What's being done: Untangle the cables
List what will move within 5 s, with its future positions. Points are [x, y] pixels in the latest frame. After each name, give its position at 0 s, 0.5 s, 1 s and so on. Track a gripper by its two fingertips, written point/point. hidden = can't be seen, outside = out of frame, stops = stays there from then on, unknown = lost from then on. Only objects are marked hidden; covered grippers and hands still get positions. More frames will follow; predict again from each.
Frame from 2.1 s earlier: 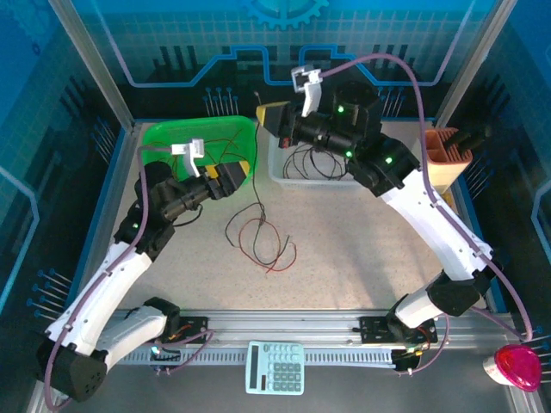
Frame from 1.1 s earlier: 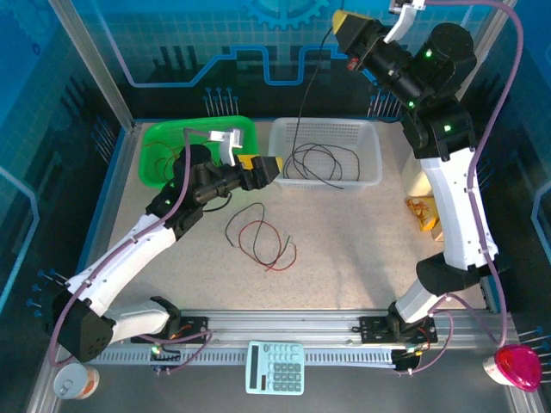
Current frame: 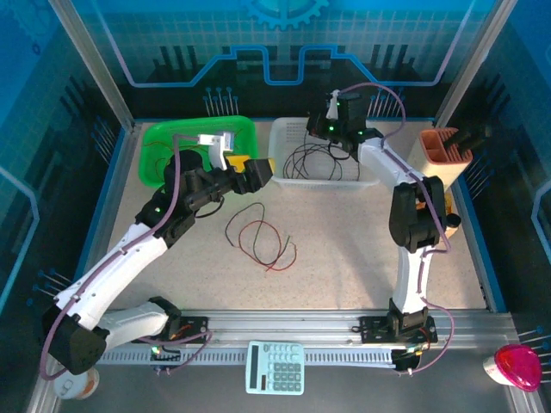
black cable: [310, 156] [320, 163] stops
robot's left gripper: [250, 158]/[273, 161] [246, 161]/[270, 163] [230, 177]/[258, 176] [224, 186]/[252, 184] [217, 196]/[246, 193] [218, 201]/[246, 199] [216, 212]/[244, 207] [182, 213]/[207, 197] [181, 212]/[204, 195] [157, 208]/[173, 185] [157, 206]/[172, 183]
robot's right gripper: [308, 124]/[308, 124] [324, 153]/[325, 153] [324, 152]/[341, 156] [333, 119]/[353, 124] [297, 171]/[315, 169] [304, 240]/[321, 237] [294, 230]/[312, 225] [248, 230]/[265, 221] [242, 223]/[256, 215] [225, 239]/[235, 232] [225, 239]/[232, 234]

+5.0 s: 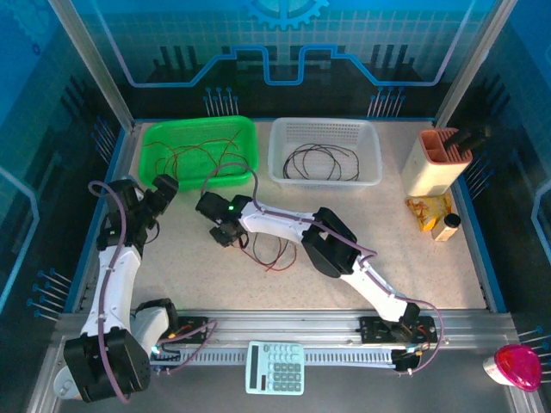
black cable: [256, 233] [251, 227] [237, 170] [262, 125] [293, 114] [316, 144] [318, 158] stops
red cable: [267, 246] [267, 245] [250, 231] [245, 228] stops
robot's left gripper: [157, 206]/[172, 183] [159, 203]/[174, 180] [181, 198]/[197, 179] [203, 203]/[222, 188] [206, 201]/[226, 187] [203, 195]/[224, 180] [202, 194]/[223, 180] [202, 195]/[224, 181] [226, 209]/[250, 207] [266, 223]/[282, 230] [268, 234]/[278, 240]
robot's right gripper: [225, 239]/[232, 234] [222, 225]/[223, 225] [223, 144]/[223, 143] [245, 103]/[246, 103] [294, 53]/[295, 52] [312, 95]/[313, 94] [305, 152]/[305, 151] [292, 156]/[310, 155] [294, 137]/[315, 134] [316, 196]/[336, 196] [327, 201]/[348, 201]

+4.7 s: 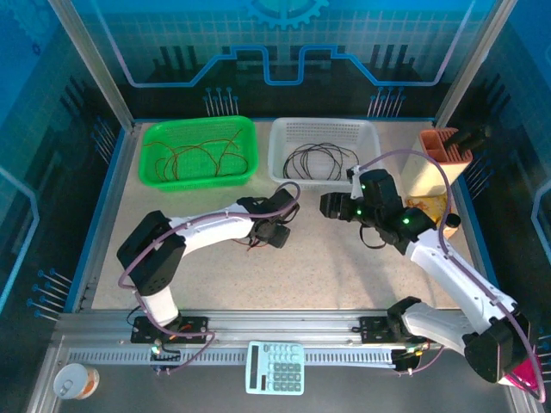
red cable: [245, 229] [245, 229] [245, 229] [269, 207] [234, 144] [228, 112] [211, 133] [204, 155] [204, 159] stops
robot's left gripper: [266, 230]/[279, 237] [269, 236]/[278, 241] [273, 238]/[273, 239] [268, 177]/[269, 177] [238, 104]/[239, 104] [219, 62]/[219, 62] [203, 80]/[204, 80] [200, 136]/[200, 136] [205, 159]/[211, 160] [193, 158]/[218, 163] [181, 116]/[213, 114]
robot's right gripper: [323, 200]/[344, 201] [329, 201]/[350, 202] [331, 200]/[352, 200] [325, 195]/[345, 194] [311, 195]/[332, 192] [306, 196]/[327, 193] [306, 195]/[328, 192] [301, 197]/[323, 194] [301, 200]/[324, 196] [307, 199]/[332, 196] [319, 197]/[349, 193]

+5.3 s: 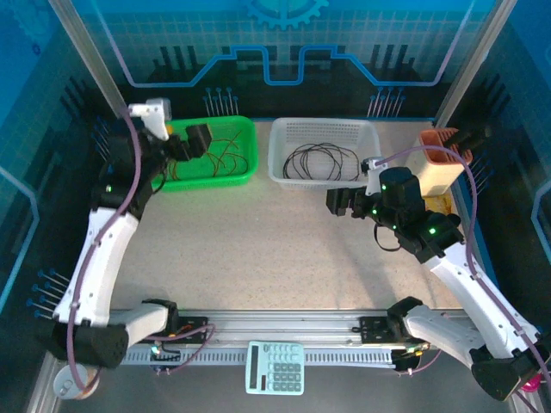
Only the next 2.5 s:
robot's left gripper: [172, 128]/[204, 126] [168, 182]/[199, 178] [161, 198]/[193, 193] [167, 200]/[198, 196] [179, 195]/[208, 195] [178, 191]/[207, 190]
robot's right gripper: [331, 192]/[362, 189] [343, 204]/[375, 203] [356, 193]/[388, 193] [360, 198]/[391, 196] [355, 194]/[384, 190] [355, 192]/[384, 187]

